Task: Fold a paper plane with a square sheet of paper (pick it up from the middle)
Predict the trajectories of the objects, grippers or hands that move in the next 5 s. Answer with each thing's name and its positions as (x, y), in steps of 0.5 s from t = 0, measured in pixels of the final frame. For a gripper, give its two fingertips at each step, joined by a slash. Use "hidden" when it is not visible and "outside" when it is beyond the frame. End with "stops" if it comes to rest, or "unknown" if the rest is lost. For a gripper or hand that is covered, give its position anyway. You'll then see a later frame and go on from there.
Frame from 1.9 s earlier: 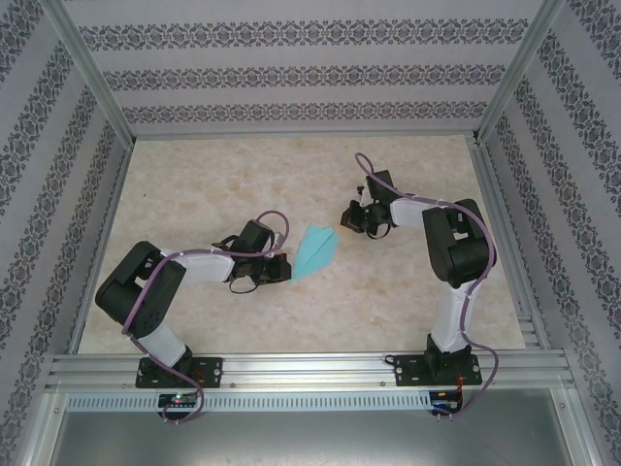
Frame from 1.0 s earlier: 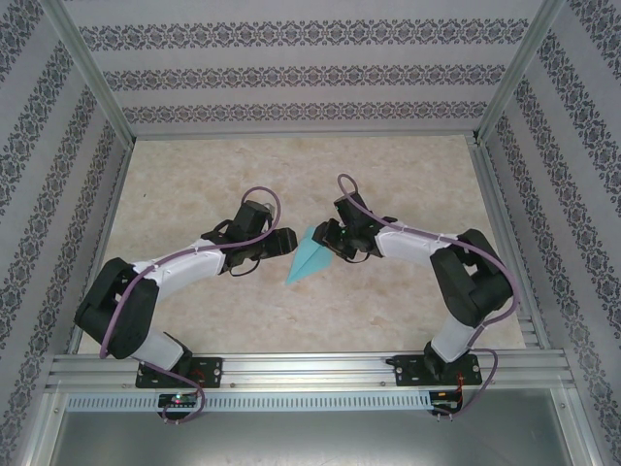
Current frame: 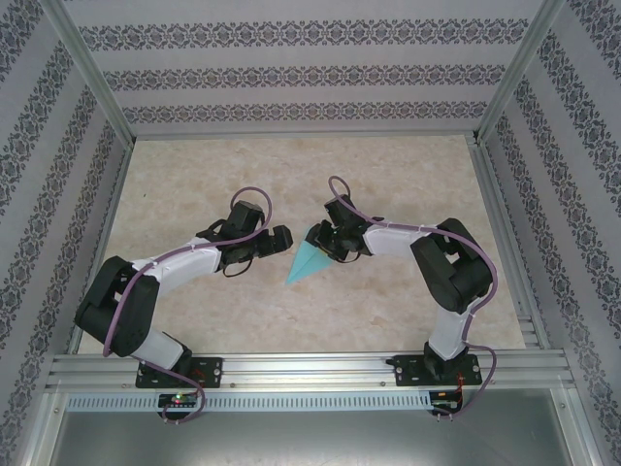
light blue folded paper: (314, 251) (314, 251) (312, 234) (307, 212) (303, 214) (301, 217) (272, 211) (274, 234) (277, 246) stops
robot's left gripper: (257, 250)/(286, 240) (257, 253)/(285, 242) (263, 255)/(286, 243) (285, 235)/(298, 227) (292, 222)/(295, 218) (293, 224)/(293, 223) (271, 219)/(271, 219) (263, 234)/(265, 234) (274, 246)/(293, 248) (214, 242)/(245, 230) (208, 248)/(238, 232)
robot's right gripper: (309, 242)/(319, 249) (305, 241)/(312, 247) (305, 230)/(305, 230) (303, 205)/(303, 205) (299, 207)/(299, 207) (304, 207)/(308, 214) (338, 211)/(360, 222) (368, 222)/(393, 237) (375, 230)/(398, 246) (290, 246)/(299, 248) (265, 264)/(272, 265)

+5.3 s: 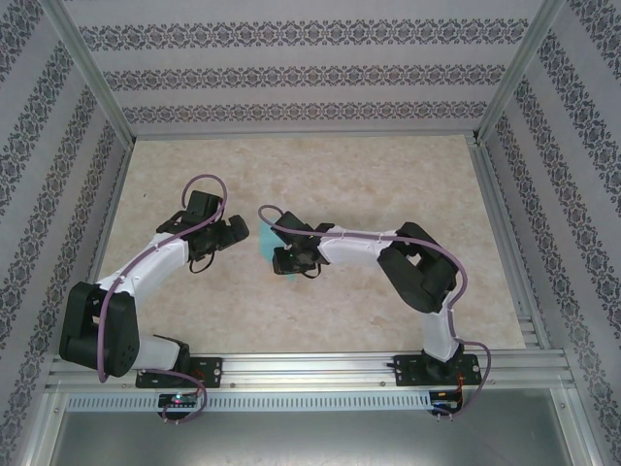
light blue folded paper: (279, 247) (302, 249) stops
robot's left gripper: (211, 248)/(240, 232) (218, 248)/(247, 233) (240, 252)/(266, 238) (258, 260)/(281, 247) (278, 266)/(292, 255) (283, 264)/(294, 256) (288, 260)/(297, 254) (289, 259)/(299, 252) (293, 254)/(301, 247) (296, 252)/(296, 252) (297, 251)/(297, 251)
robot's right gripper: (279, 269)/(287, 268) (309, 265)/(319, 262) (304, 254)/(314, 256) (306, 256)/(315, 259) (308, 253)/(316, 258) (311, 254)/(316, 257) (312, 255)/(316, 257) (312, 255)/(316, 257) (313, 255)/(316, 257) (316, 247)/(328, 251) (312, 258)/(327, 251)

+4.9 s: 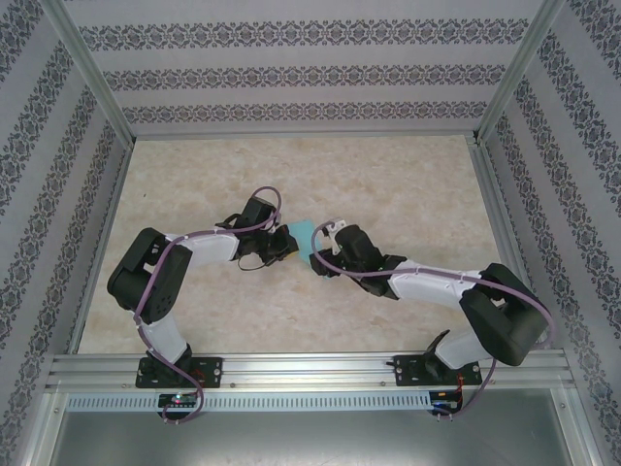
robot's left gripper: (297, 251)/(297, 251) (296, 253)/(296, 253) (295, 252)/(296, 252) (293, 252)/(296, 250) (266, 233)/(276, 223) (269, 254)/(278, 245) (282, 253)/(291, 246) (294, 248)/(301, 243) (300, 248)/(305, 245) (304, 247)/(309, 245) (307, 248)/(311, 245)
robot's right gripper: (313, 256)/(329, 250) (306, 267)/(316, 259) (301, 267)/(310, 258) (304, 261)/(306, 259) (304, 258)/(304, 257) (302, 256)/(302, 256) (305, 255)/(305, 255) (312, 255)/(312, 255) stops

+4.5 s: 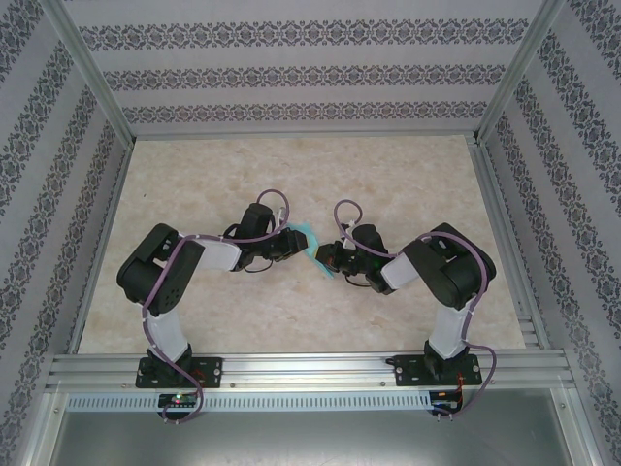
robot's left gripper: (304, 247)/(309, 245) (307, 248)/(310, 245) (309, 248)/(312, 246) (309, 248)/(311, 247) (309, 248)/(311, 247) (309, 248)/(311, 247) (310, 247)/(313, 245) (309, 243)/(315, 240) (316, 253)/(320, 252) stops
robot's right gripper: (314, 255)/(314, 255) (315, 256)/(315, 256) (315, 255)/(315, 255) (314, 255)/(315, 256) (316, 257)/(319, 259) (320, 263)/(324, 264) stops

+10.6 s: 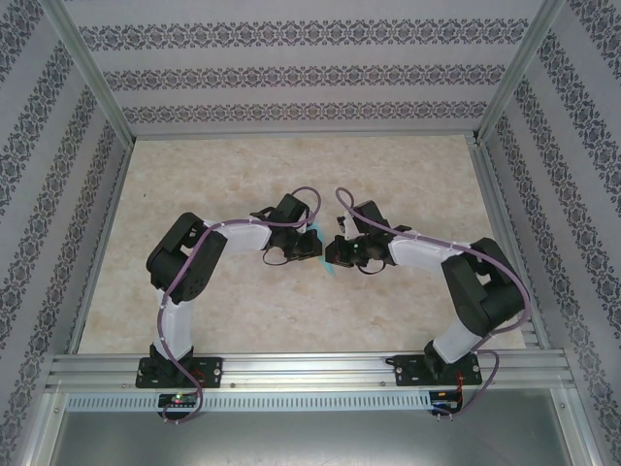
robot's left gripper: (317, 256)/(319, 255) (318, 255)/(320, 254) (313, 245)/(318, 244) (309, 240)/(313, 239) (308, 241)/(312, 241) (303, 237)/(306, 236) (297, 229)/(300, 229) (289, 221)/(292, 220) (271, 210)/(277, 208) (288, 232)/(304, 230) (307, 241)/(329, 242)
robot's right gripper: (325, 260)/(326, 260) (323, 268)/(323, 268) (324, 267)/(324, 268) (324, 268)/(324, 268) (323, 268)/(324, 268) (324, 269)/(324, 269) (323, 269)/(324, 269) (324, 269)/(324, 269) (325, 269)/(326, 269) (334, 244)/(349, 249) (366, 249)/(390, 260)

